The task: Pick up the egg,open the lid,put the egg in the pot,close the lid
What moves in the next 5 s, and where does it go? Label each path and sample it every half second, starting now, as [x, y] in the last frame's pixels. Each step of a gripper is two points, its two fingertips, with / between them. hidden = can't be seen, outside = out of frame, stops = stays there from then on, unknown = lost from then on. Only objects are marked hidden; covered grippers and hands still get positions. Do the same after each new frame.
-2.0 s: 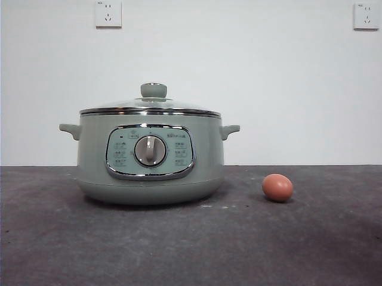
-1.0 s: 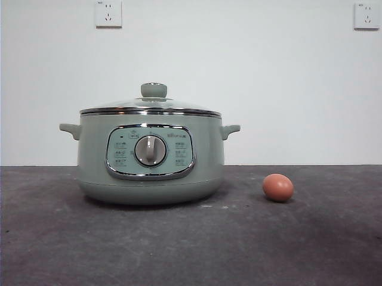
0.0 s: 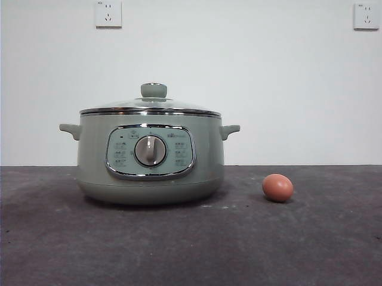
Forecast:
glass pot lid with green knob: [150, 102] [150, 102] [150, 102] [150, 102] [150, 102] [150, 102] [150, 102] [150, 102] [153, 84] [99, 8] hidden
left gripper: outside outside outside outside [134, 73]/[168, 60] [137, 92]/[172, 84] [140, 98]/[169, 94] [143, 97]/[167, 94] [144, 72]/[168, 70] outside outside
right gripper: outside outside outside outside outside outside outside outside outside [298, 0]/[340, 13] [270, 123]/[317, 137]

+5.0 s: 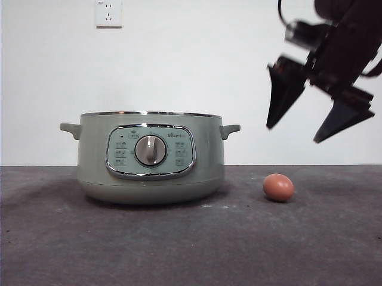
brown egg: [278, 188] [278, 188] [278, 188] [281, 188] [275, 81] [173, 82] hidden hidden hidden hidden hidden
right gripper: [269, 128]/[316, 142] [260, 164]/[304, 169] [263, 188]/[299, 187] [269, 189]/[295, 187] [264, 80]/[290, 80] [162, 80]/[186, 83] [141, 138]/[164, 137] [141, 157]/[167, 155] [149, 117]/[183, 121] [162, 60]/[199, 71] outside

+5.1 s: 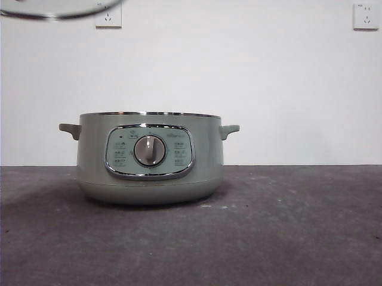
glass pot lid with green knob: [46, 2] [137, 70] [147, 96] [146, 99] [149, 102] stops
left gripper: outside [131, 52]/[157, 50] [141, 83]/[165, 82] [141, 89]/[164, 87] [144, 95]/[167, 93] [144, 95]/[166, 94] [143, 93]/[167, 90] [138, 76]/[168, 64] [124, 47]/[156, 25] outside outside

